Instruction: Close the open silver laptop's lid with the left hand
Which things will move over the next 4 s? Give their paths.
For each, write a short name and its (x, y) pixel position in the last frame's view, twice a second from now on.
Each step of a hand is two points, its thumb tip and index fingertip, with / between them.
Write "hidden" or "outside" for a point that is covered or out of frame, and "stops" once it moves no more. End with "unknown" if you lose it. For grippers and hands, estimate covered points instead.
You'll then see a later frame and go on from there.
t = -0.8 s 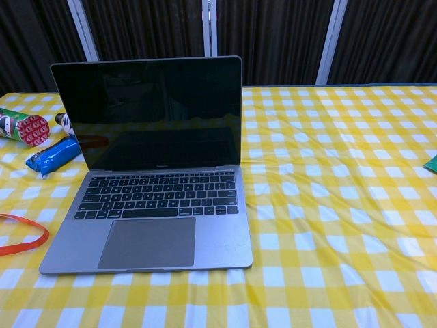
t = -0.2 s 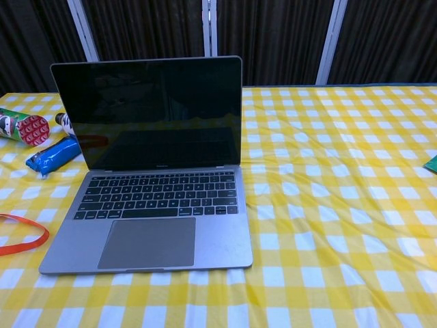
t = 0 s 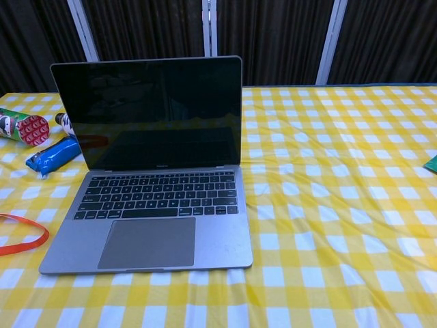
silver laptop: (153, 166) (153, 166) (153, 166) (151, 168) (150, 194) (149, 216) (148, 220) (152, 221) (152, 221)
left robot hand: outside (58, 24)/(111, 18) (92, 42)/(137, 49) (87, 49)/(137, 59) (79, 90)/(135, 107) (77, 135)/(138, 157) (98, 189)/(153, 217) (110, 221)/(156, 244) (111, 209)/(160, 230)

